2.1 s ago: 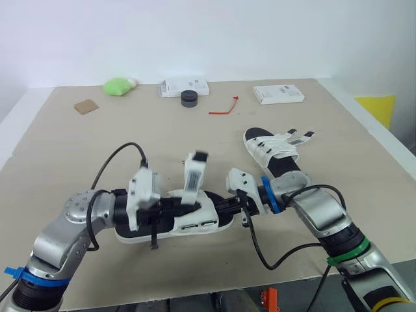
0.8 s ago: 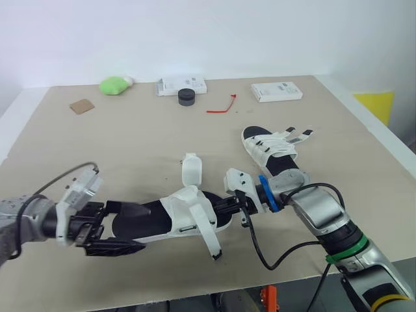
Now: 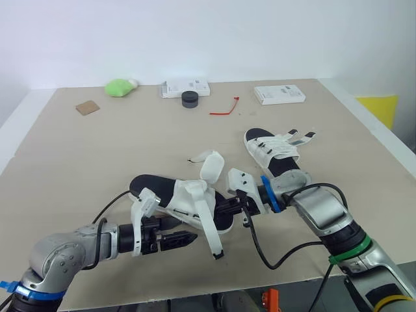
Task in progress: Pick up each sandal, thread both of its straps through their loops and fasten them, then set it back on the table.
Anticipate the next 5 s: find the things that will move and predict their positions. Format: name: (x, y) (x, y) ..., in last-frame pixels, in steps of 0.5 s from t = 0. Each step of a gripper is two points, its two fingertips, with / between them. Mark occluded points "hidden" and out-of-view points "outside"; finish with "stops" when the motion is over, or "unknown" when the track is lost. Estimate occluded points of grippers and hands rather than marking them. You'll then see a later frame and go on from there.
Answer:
left gripper: (183, 222)/(198, 236) (194, 228)/(207, 242) (212, 234)/(220, 241) (204, 225)/(209, 229) (197, 215)/(198, 218) (175, 195)/(176, 197) (173, 195)/(174, 198) (179, 204)/(180, 206) (177, 197)/(177, 199) (166, 203)/(166, 206) (189, 191)/(189, 193)
right gripper: (215, 206)/(218, 213) (215, 207)/(218, 213) (214, 206)/(217, 213) (214, 206)/(216, 212) (213, 205)/(215, 212) (211, 206)/(214, 212) (213, 207)/(215, 213) (218, 193)/(221, 199) (222, 194)/(225, 201) stops

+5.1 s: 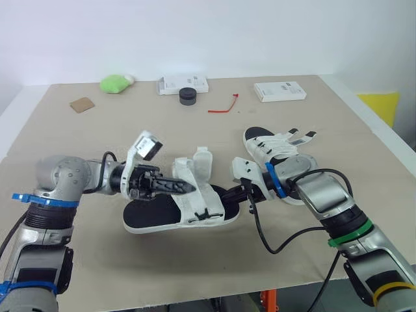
left gripper: (196, 187)/(196, 190) (188, 192)/(188, 194) (192, 191)/(192, 193) (196, 191)/(196, 193) (192, 196)/(192, 198) (192, 199)/(192, 201) (196, 199)/(196, 201) (194, 213)/(194, 215) (194, 213)/(194, 227) (186, 211)/(187, 243) (169, 237)/(170, 273)

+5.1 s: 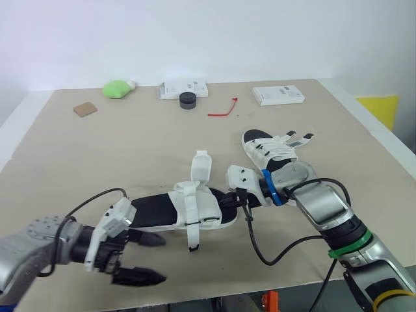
white sandal with black sole: (181, 207) (182, 208) (183, 207) (184, 204) (184, 203) (187, 199) (191, 194) (193, 193) (192, 194) (190, 195) (188, 196)
left gripper: (166, 242)/(166, 279) (184, 230)/(191, 258) (190, 231)/(198, 254) (194, 235)/(200, 248) (196, 234)/(197, 237) (202, 209)/(202, 212) (208, 184)/(208, 186) (217, 173)/(218, 176) (215, 168)/(222, 159) (190, 166)/(196, 158) (171, 176)/(176, 181)

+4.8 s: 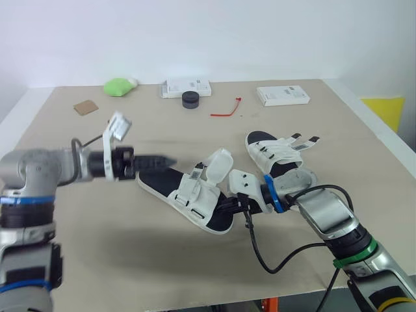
white sandal with black sole: (188, 196) (188, 196) (185, 198) (179, 216) (181, 216) (182, 216) (183, 216) (183, 216) (183, 216) (182, 218) (182, 220)
left gripper: (172, 165)/(176, 161) (168, 191)/(176, 213) (167, 201)/(173, 215) (173, 231)/(175, 237) (172, 220)/(174, 225) (175, 185)/(180, 197) (185, 171)/(190, 177) (196, 161)/(201, 159) (203, 156)/(206, 154) (209, 184)/(210, 186) (208, 216)/(209, 220)

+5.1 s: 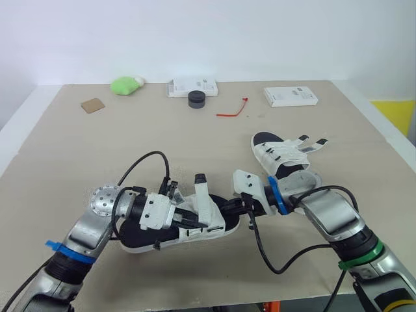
white sandal with black sole: (182, 221) (182, 222) (182, 220) (181, 219) (180, 220) (181, 220) (182, 218) (184, 213) (185, 209) stops
left gripper: (207, 222)/(208, 226) (209, 226)/(207, 229) (218, 214)/(217, 216) (222, 181)/(213, 209) (202, 192)/(194, 225) (190, 224)/(190, 250) (196, 237)/(200, 254) (207, 239)/(211, 248) (213, 235)/(215, 239) (209, 217)/(210, 220) (218, 192)/(218, 195)

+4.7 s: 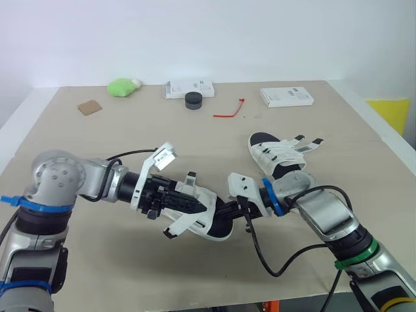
left gripper: (207, 208)/(207, 211) (225, 182)/(226, 184) (222, 183)/(222, 185) (219, 184)/(219, 186) (217, 185)/(217, 187) (217, 186)/(217, 188) (217, 190)/(217, 192) (216, 194)/(216, 196) (215, 197)/(215, 199) (213, 202)/(213, 204) (211, 207)/(211, 209)

